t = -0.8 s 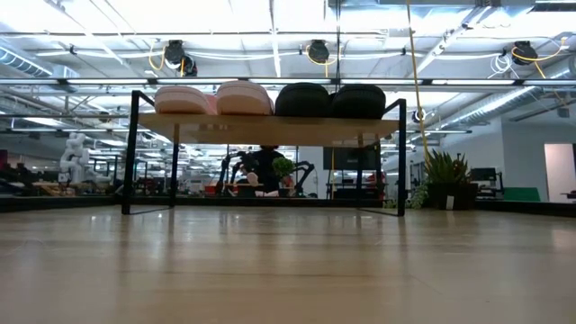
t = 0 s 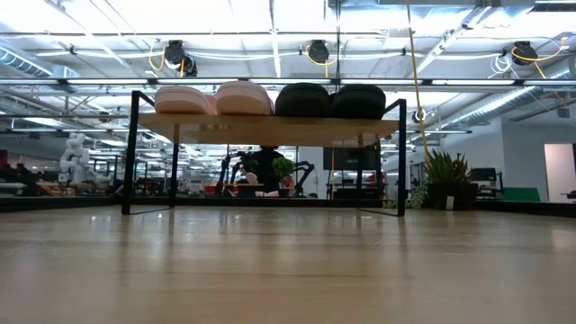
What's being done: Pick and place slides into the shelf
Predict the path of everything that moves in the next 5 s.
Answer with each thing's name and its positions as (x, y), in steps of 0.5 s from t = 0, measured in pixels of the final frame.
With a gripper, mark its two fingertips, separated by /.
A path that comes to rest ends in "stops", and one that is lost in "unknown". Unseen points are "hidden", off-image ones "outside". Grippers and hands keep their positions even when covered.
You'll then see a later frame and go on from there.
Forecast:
robot's left gripper: outside outside outside outside outside outside outside (85, 4)/outside (89, 10)/outside (102, 23)/(85, 2) (120, 56)/(107, 39)
robot's right gripper: outside outside outside outside outside outside outside (562, 10)/(525, 40) (513, 66)/(490, 85) (469, 101)/(459, 112) (458, 109)/(450, 120)

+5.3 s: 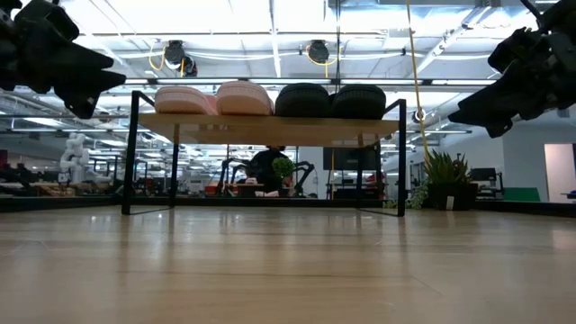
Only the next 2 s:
robot's right gripper: (459, 113)/(451, 124) (445, 107)/(437, 116) stops

